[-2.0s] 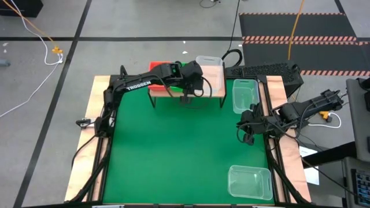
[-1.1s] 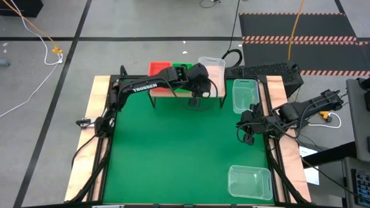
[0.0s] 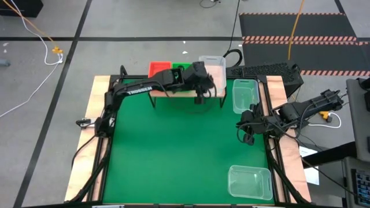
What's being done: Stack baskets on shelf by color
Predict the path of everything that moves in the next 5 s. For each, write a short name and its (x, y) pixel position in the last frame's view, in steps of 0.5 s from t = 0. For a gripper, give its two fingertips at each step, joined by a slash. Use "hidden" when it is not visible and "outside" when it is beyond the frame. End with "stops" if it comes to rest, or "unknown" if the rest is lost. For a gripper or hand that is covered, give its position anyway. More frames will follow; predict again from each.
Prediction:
clear plastic basket: (250, 182) (250, 182) (250, 182) (250, 182) (252, 183) (252, 183) (251, 181) (248, 176) (237, 165) (220, 152) (210, 147)
robot's left gripper: (210, 79)/(211, 84) (223, 136)/(220, 140) (225, 163)/(221, 166) (234, 173)/(230, 175) (233, 182)/(229, 184) (237, 177)/(233, 179) (235, 174)/(231, 176) (232, 171)/(228, 173) (226, 160)/(225, 160) (194, 143)/(194, 143) (188, 139)/(188, 139)
robot's right gripper: (236, 127)/(237, 125) (235, 113)/(236, 111) (225, 114)/(226, 112) (224, 120)/(225, 119) (226, 122)/(226, 120) (228, 118)/(228, 116) (228, 117)/(229, 115) (228, 117)/(229, 115) (228, 117)/(229, 115) (230, 115)/(230, 113) (227, 137)/(227, 134)

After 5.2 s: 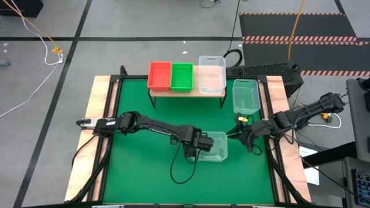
clear plastic basket: (208, 147) (208, 144) (209, 142) (211, 135) (213, 108) (215, 80) (217, 60) (214, 66) stops
robot's left gripper: (190, 137)/(189, 137) (192, 134)/(188, 134) (195, 128)/(189, 130) (180, 101)/(180, 104) (165, 95)/(165, 96) (177, 103)/(178, 104) (179, 105)/(179, 106) stops
robot's right gripper: (228, 136)/(227, 133) (232, 136)/(228, 133) (226, 143)/(223, 142) (229, 155)/(229, 155) (221, 120)/(221, 120) (212, 73)/(212, 73) (215, 79)/(215, 79) (214, 84)/(214, 83) (214, 80)/(215, 74) (219, 70)/(220, 66) (220, 47)/(224, 40)

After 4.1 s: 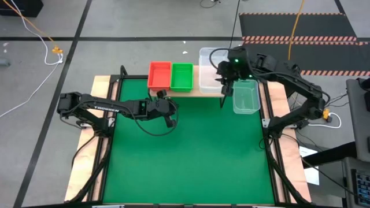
clear plastic basket: (213, 68) (213, 68) (213, 67) (213, 66) (213, 66) (213, 66) (213, 66) (212, 67) (213, 62) (215, 56) (216, 60)
robot's right gripper: (215, 79)/(216, 73) (219, 60)/(221, 56) (221, 46)/(225, 37) (220, 46)/(222, 41) (217, 50)/(218, 45) (224, 49)/(228, 46) (225, 55)/(229, 52) (227, 53)/(229, 52) (224, 46)/(225, 46) (233, 40)/(233, 40) (230, 48)/(230, 48)

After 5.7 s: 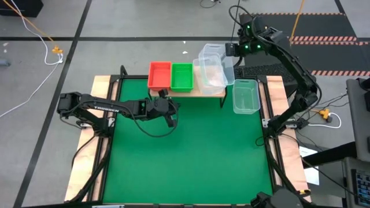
clear plastic basket: (217, 65) (213, 68) (212, 68) (213, 68) (213, 67) (213, 69) (213, 72) (212, 74) stops
robot's left gripper: (181, 104)/(181, 105) (181, 104)/(181, 105) (180, 104)/(181, 105) (181, 104)/(181, 105) (181, 104)/(181, 104) (181, 103)/(181, 104) (181, 103)/(181, 104) (189, 106)/(190, 108) (224, 117)/(224, 125) (245, 108)/(246, 116) (241, 108)/(241, 116)
robot's right gripper: (229, 52)/(229, 52) (224, 52)/(227, 52) (219, 76)/(220, 70) (213, 90)/(213, 84) (214, 84)/(214, 84) (217, 80)/(217, 80) (210, 86)/(210, 86) (219, 83)/(220, 78) (225, 108)/(226, 104) (232, 119)/(231, 114) (232, 119)/(231, 114)

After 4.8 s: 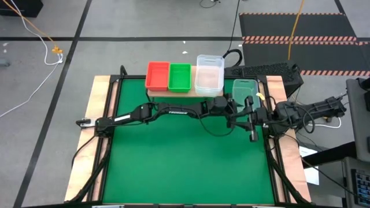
clear plastic basket: (246, 96) (245, 97) (245, 97) (241, 104) (236, 113) (231, 122) (223, 125) (219, 125) (218, 124) (217, 129) (212, 115)
robot's left gripper: (243, 106)/(244, 115) (241, 106)/(241, 114) (239, 105)/(239, 113) (239, 114)/(239, 116) (238, 127)/(238, 128) (226, 142)/(226, 142) (218, 138)/(215, 146) (235, 132)/(237, 141) (228, 136)/(229, 142) (224, 142)/(224, 142) (210, 141)/(210, 141)
robot's right gripper: (232, 121)/(232, 116) (231, 119)/(231, 114) (230, 120)/(230, 115) (230, 120)/(230, 115) (230, 120)/(229, 115) (229, 119)/(228, 114) (230, 114)/(230, 109) (236, 107)/(237, 102) (237, 107)/(238, 102) (238, 107)/(238, 103) (249, 111)/(249, 108)

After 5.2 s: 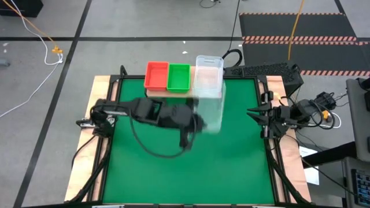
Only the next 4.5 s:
clear plastic basket: (209, 106) (208, 63) (208, 64) (208, 73) (208, 76) (209, 76) (209, 75) (208, 69) stops
robot's left gripper: (208, 126)/(208, 126) (217, 77)/(217, 77) (213, 82)/(213, 82) (212, 87)/(212, 87) (211, 78)/(212, 85) (209, 81)/(210, 91) (205, 116)/(204, 123) (206, 99)/(207, 104) (208, 99)/(208, 105) (191, 69)/(192, 76)
robot's right gripper: (249, 112)/(250, 109) (249, 112)/(249, 111) (248, 112)/(248, 111) (248, 112)/(248, 111) (247, 112)/(247, 111) (244, 107)/(244, 107) (240, 112)/(240, 111) stops

